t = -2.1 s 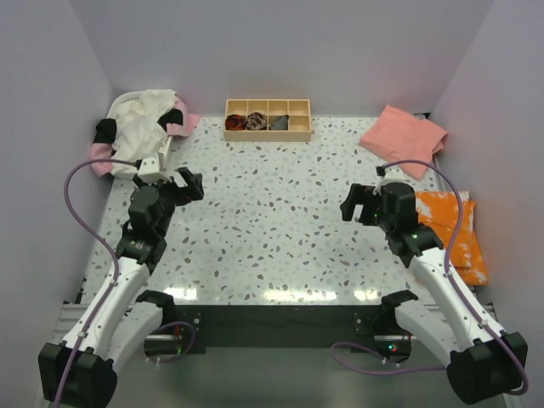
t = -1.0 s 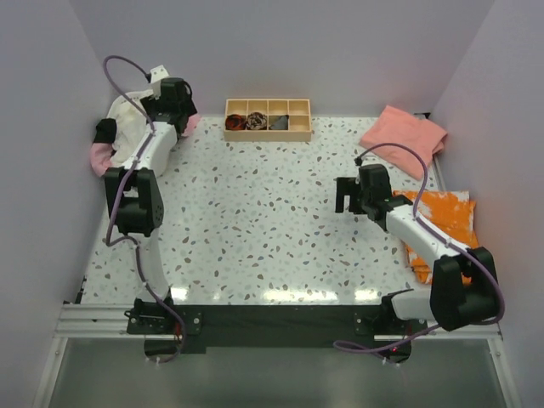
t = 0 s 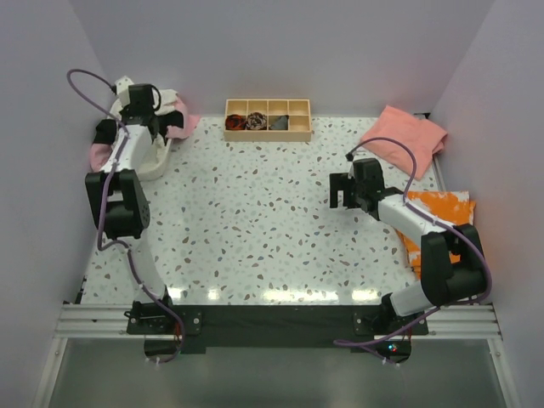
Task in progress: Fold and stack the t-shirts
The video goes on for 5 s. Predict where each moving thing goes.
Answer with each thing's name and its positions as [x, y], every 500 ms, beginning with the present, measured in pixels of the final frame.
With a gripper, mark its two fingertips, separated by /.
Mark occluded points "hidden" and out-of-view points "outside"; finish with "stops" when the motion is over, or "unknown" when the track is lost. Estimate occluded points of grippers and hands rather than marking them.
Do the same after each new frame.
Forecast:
white t-shirt with floral print: [140, 127] [143, 131] [144, 144] [139, 148] [139, 148] [137, 136] [129, 73] [189, 143] [266, 217] [267, 224] [267, 224]
robot's left gripper: [143, 124]/[143, 124] [89, 65]/[96, 60] [120, 121]/[134, 114] [135, 154]/[136, 154] [132, 161]/[145, 154] [137, 148]/[137, 148] [71, 15]/[71, 15] [217, 89]/[217, 89] [280, 208]/[284, 210] [234, 191]/[262, 191] [217, 209]/[244, 205]
robot's right gripper: [331, 200]/[358, 198] [329, 201]/[355, 199] [327, 205]/[353, 203] [325, 205]/[351, 204] [324, 206]/[350, 204] [323, 207]/[349, 206] [322, 204]/[347, 203] [333, 192]/[360, 188] [337, 206]/[363, 199] [325, 218]/[349, 211] [278, 244]/[300, 226]

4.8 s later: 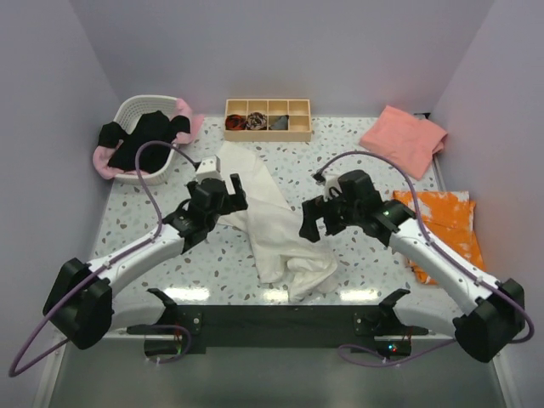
white t-shirt with floral print: [267, 224] [267, 224] [267, 224] [267, 223] [269, 222] [277, 218] [286, 214] [285, 214] [284, 214] [287, 219] [287, 231]
robot's left gripper: [216, 198]/[243, 193] [210, 206]/[237, 201] [203, 206]/[228, 198] [204, 207]/[230, 200] [204, 207]/[229, 200] [205, 206]/[230, 199] [209, 192]/[234, 187] [222, 164]/[246, 160] [235, 153]/[239, 153] [233, 160]/[233, 160] [211, 202]/[211, 202]
robot's right gripper: [300, 233]/[323, 221] [265, 257]/[285, 233] [263, 285]/[275, 258] [260, 291]/[270, 264] [269, 278]/[273, 266] [282, 234]/[283, 234] [361, 184]/[361, 184] [365, 189]/[365, 189] [365, 187]/[366, 187] [368, 189]/[368, 189] [380, 192]/[381, 192]

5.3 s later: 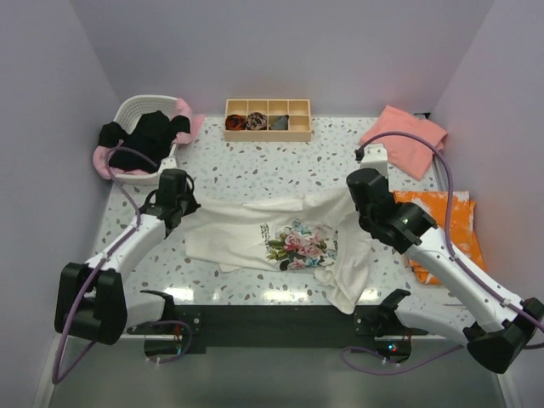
white t-shirt with floral print: [285, 240] [287, 234] [288, 230] [292, 228] [288, 219] [275, 214] [265, 223] [277, 248] [281, 246] [284, 229] [284, 216]
robot's left gripper: [193, 202]/[193, 202] [194, 213]/[205, 210] [200, 196]/[211, 193] [206, 193]/[206, 193] [178, 169]/[178, 169] [111, 138]/[111, 138] [40, 176]/[40, 176] [149, 173]/[149, 173] [188, 188]/[188, 188] [197, 158]/[197, 158] [177, 162]/[194, 156]
robot's right gripper: [370, 188]/[371, 188] [368, 176]/[369, 176] [362, 181]/[363, 181] [361, 182]/[361, 181] [383, 175]/[384, 175] [448, 168]/[448, 168] [476, 165]/[477, 165] [389, 157]/[389, 157] [377, 164]/[377, 164] [365, 151]/[365, 151] [362, 153]/[391, 155]

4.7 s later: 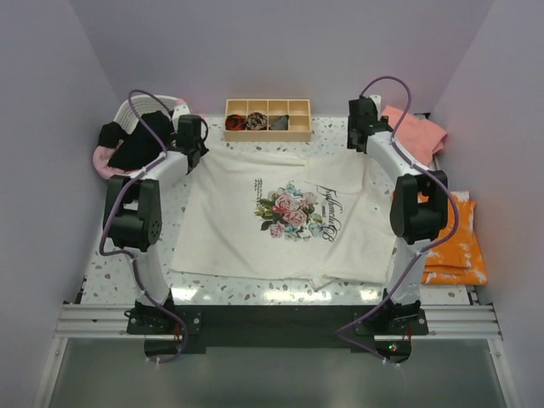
white t-shirt with floral print: [284, 216] [284, 216] [284, 216] [279, 225] [273, 235] [270, 238] [270, 234] [269, 226] stops
robot's left gripper: [192, 149]/[198, 147] [191, 160]/[209, 154] [206, 228]/[221, 223] [196, 248]/[210, 240] [187, 256]/[201, 247] [204, 224]/[216, 220] [219, 222]/[228, 220] [219, 210]/[227, 208] [202, 208]/[211, 205] [207, 208]/[216, 206] [208, 208]/[217, 206]
robot's right gripper: [361, 144]/[380, 145] [351, 158]/[380, 161] [314, 226]/[341, 223] [303, 259]/[330, 252] [303, 284]/[330, 272] [320, 262]/[350, 256] [313, 254]/[341, 251] [307, 228]/[334, 225] [311, 247]/[339, 240] [297, 293]/[321, 275] [300, 285]/[318, 270]

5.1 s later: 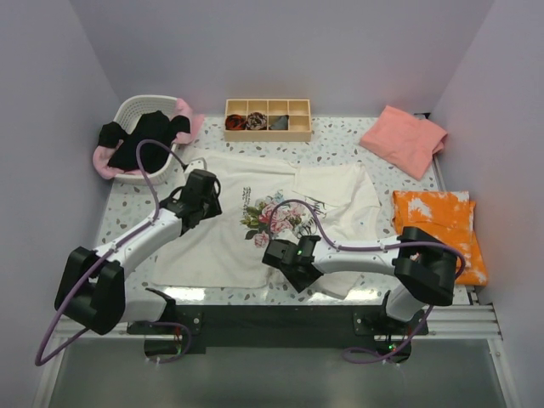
white t-shirt with floral print: [269, 223] [267, 219] [264, 210] [266, 204] [266, 204] [267, 203] [267, 203] [267, 203] [267, 203] [269, 204] [275, 208]
robot's left gripper: [208, 209]/[217, 207] [208, 211]/[218, 209] [212, 217]/[222, 215] stops
robot's right gripper: [304, 283]/[317, 272] [311, 252]/[311, 252] [315, 212]/[315, 212] [320, 180]/[342, 171] [322, 224]/[343, 221] [310, 249]/[326, 249] [311, 238]/[322, 239] [311, 237]/[320, 238] [314, 237]/[315, 237] [323, 231]/[323, 231] [337, 273]/[337, 273]

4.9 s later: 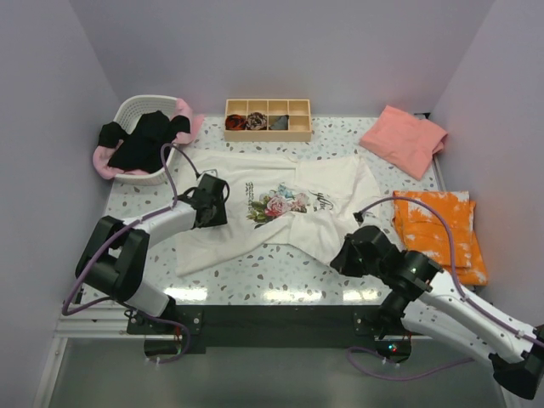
white t-shirt with floral print: [274, 207] [280, 214] [282, 220] [283, 223] stops
robot's left gripper: [212, 222]/[222, 220] [211, 219]/[221, 217] [209, 217]/[219, 216] [205, 220]/[215, 218] [201, 225]/[212, 223] [202, 219]/[213, 217] [199, 218]/[209, 216] [193, 203]/[206, 199] [187, 176]/[198, 170] [197, 149]/[209, 143] [195, 151]/[208, 146]
robot's right gripper: [332, 264]/[332, 264] [346, 301]/[346, 301] [345, 291]/[367, 291] [328, 242]/[351, 242] [290, 227]/[307, 224] [274, 254]/[288, 248] [286, 298]/[301, 288] [326, 213]/[350, 214] [338, 179]/[355, 186] [333, 170]/[349, 177] [330, 174]/[346, 181]

